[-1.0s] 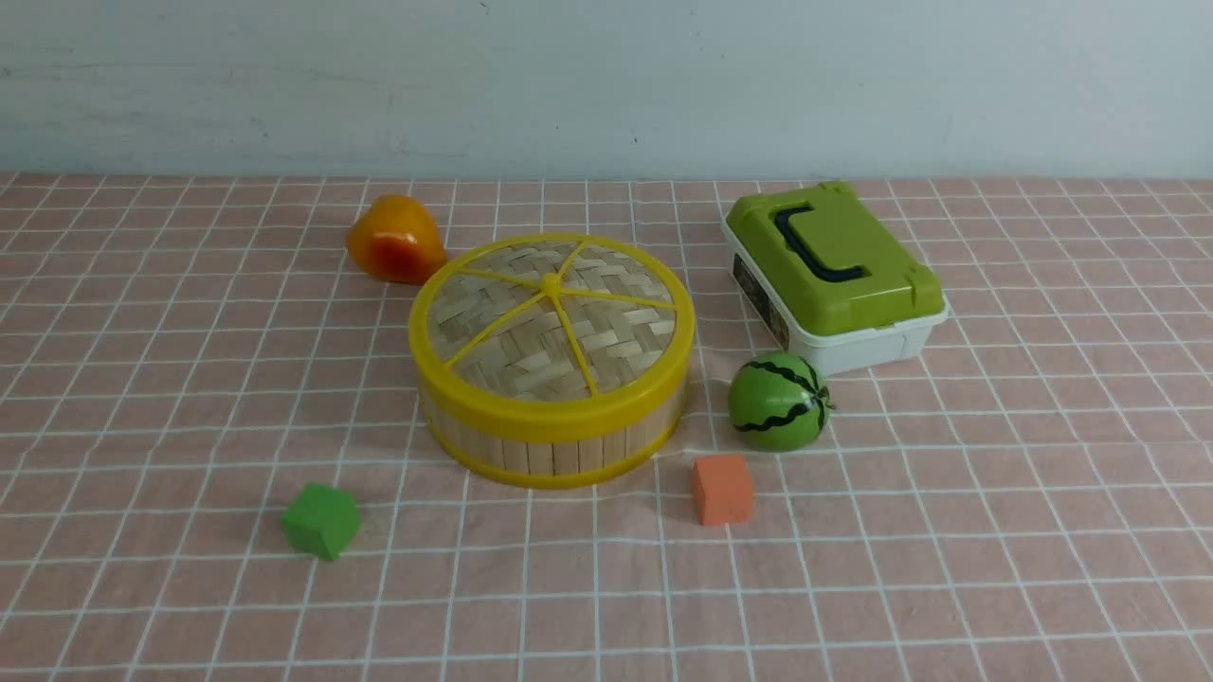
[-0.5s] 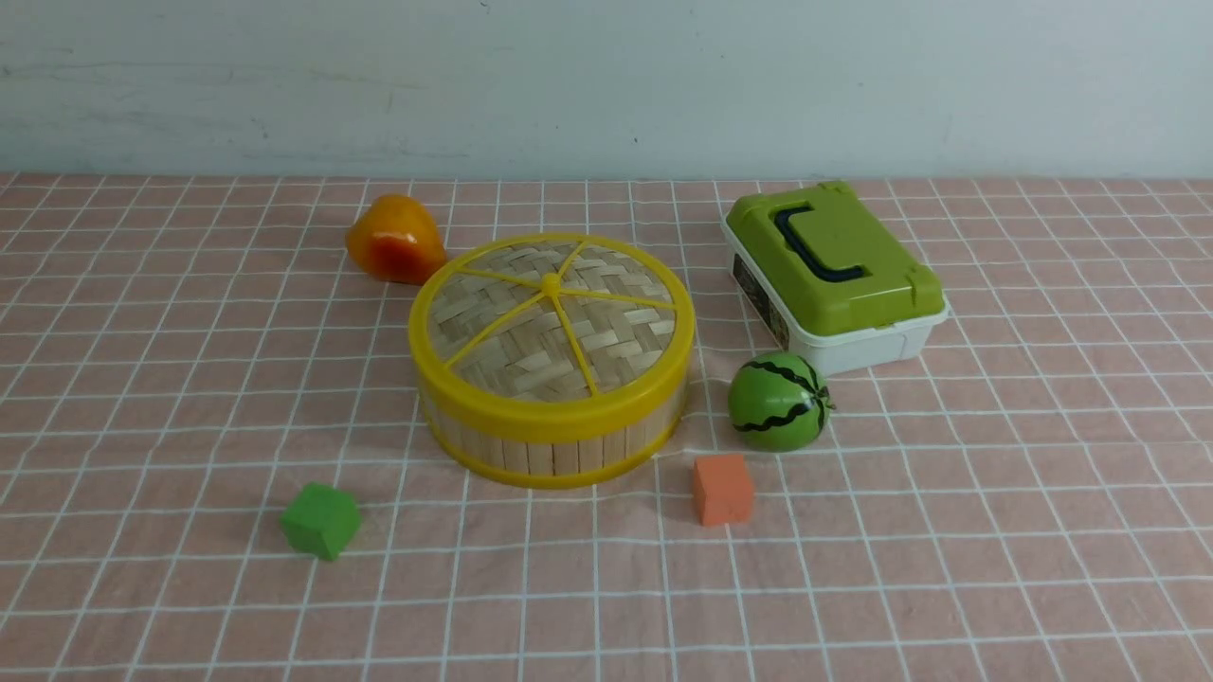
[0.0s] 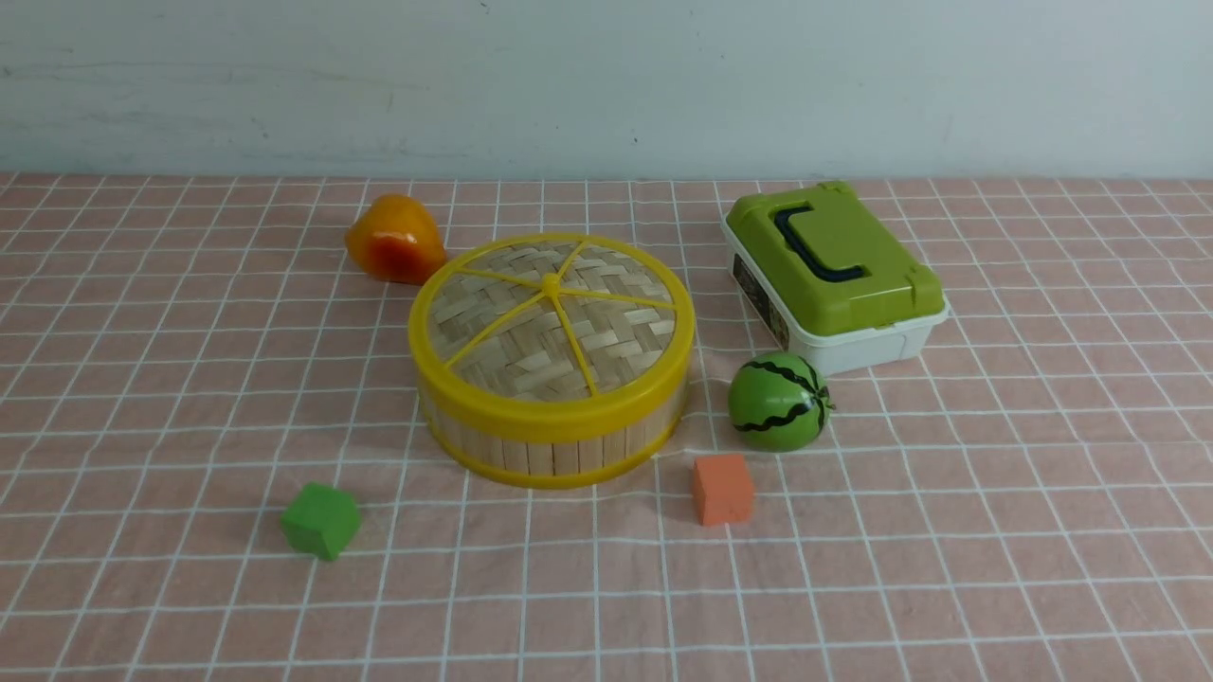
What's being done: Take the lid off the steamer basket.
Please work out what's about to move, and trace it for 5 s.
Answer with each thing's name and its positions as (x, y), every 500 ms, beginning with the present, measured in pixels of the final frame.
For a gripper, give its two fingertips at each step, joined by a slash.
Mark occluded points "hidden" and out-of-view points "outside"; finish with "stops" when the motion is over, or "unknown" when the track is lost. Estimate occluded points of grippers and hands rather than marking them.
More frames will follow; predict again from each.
yellow-rimmed woven steamer lid: (552, 326) (552, 326) (552, 326) (552, 326) (552, 326) (552, 326) (552, 326) (552, 326) (370, 49) (218, 313) (269, 370)
robot's left gripper: outside outside outside outside (158, 120)/(158, 120) (472, 221)/(472, 221) (532, 258)/(576, 266) (549, 282)/(564, 285) outside (208, 265)/(226, 265) (245, 317)/(285, 314)

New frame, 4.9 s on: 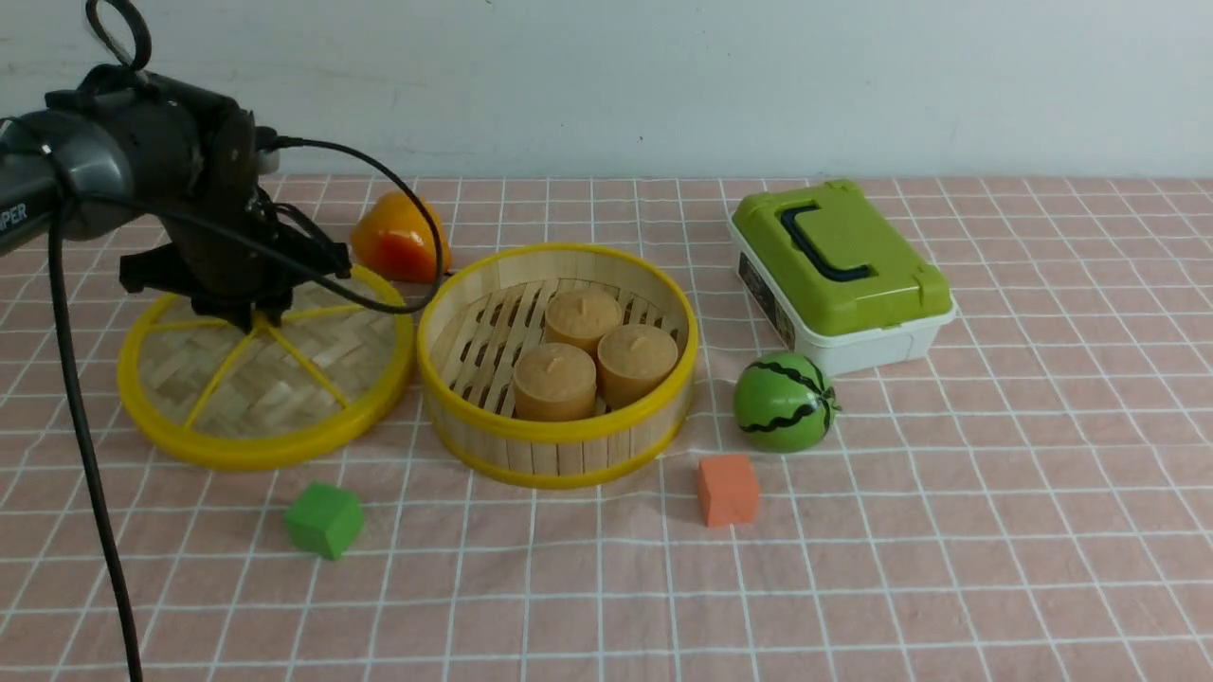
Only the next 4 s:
robot's left gripper: (250, 316)/(275, 314) (144, 45)/(144, 45) outside outside outside outside outside stops

